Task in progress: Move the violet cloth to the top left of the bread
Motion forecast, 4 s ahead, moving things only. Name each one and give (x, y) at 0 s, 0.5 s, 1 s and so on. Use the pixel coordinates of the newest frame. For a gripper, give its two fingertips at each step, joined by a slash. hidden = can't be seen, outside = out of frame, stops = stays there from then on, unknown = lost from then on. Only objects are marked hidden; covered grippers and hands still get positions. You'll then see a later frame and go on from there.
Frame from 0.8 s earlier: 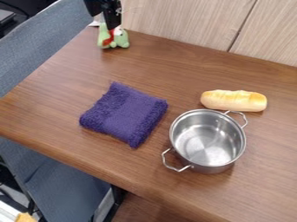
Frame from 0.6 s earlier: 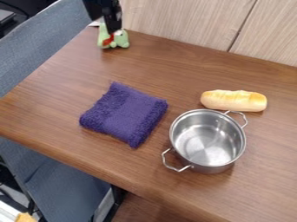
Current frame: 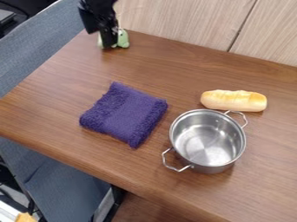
violet folded cloth: (123, 114) (123, 114) (123, 114) (124, 113) (130, 102) (145, 84) (171, 75) (207, 76) (213, 77)
bread loaf: (233, 101) (233, 101) (233, 101) (233, 101) (233, 101) (233, 101) (236, 102) (241, 104) (243, 105)
black robot gripper: (92, 32)/(110, 46) (79, 53)/(101, 70) (88, 84)/(109, 106) (100, 98)/(120, 121) (113, 92)/(134, 112) (128, 76)/(149, 93) (155, 67)/(175, 83) (190, 67)/(211, 83) (198, 67)/(217, 84)

